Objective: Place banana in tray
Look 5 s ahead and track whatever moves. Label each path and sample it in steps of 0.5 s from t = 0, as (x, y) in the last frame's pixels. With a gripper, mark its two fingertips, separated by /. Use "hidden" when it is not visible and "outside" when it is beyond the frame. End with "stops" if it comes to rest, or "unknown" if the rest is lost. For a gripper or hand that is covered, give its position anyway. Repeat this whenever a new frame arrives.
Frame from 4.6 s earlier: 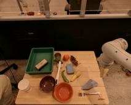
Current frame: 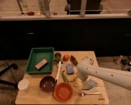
robot's right gripper: (84, 87)/(76, 75) (84, 89)/(76, 77) (86, 89)/(78, 76) (84, 88)/(76, 76) (82, 87)/(73, 76) (80, 86)/(71, 76) (80, 86)/(70, 77) (80, 86)/(71, 78) (77, 84)/(74, 81) (76, 82)/(75, 82) (76, 81)/(75, 80)

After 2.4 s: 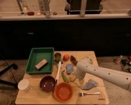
yellow banana: (75, 77) (75, 77) (75, 76) (76, 76) (76, 76) (76, 76) (76, 75) (74, 73) (71, 72) (68, 70) (65, 68)
robot's right gripper: (81, 86)/(71, 76) (80, 86)/(70, 77) (80, 86)/(70, 77) (78, 84)/(73, 80) (76, 82)/(75, 81) (76, 81)/(75, 80) (75, 78)/(74, 78) (73, 76)/(72, 75) (70, 73)/(69, 72) (66, 70)/(65, 69) (61, 67)/(60, 66)

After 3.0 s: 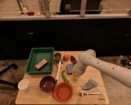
yellow banana: (76, 75) (74, 73) (71, 72) (68, 70) (65, 68) (62, 66) (59, 64) (57, 62) (54, 60) (51, 58) (48, 56)
robot's right gripper: (75, 78)/(74, 78) (73, 76)/(72, 75) (70, 73)/(69, 72) (66, 70)/(65, 69) (61, 67)/(60, 66) (57, 65)/(56, 64) (54, 62)/(53, 62) (52, 60)/(51, 60) (50, 60)/(49, 60) (48, 60)/(47, 60) (47, 60)/(46, 60)

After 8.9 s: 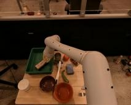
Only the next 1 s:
robot's right gripper: (47, 63)/(44, 62) (48, 63)/(44, 61) (51, 64)/(40, 59)

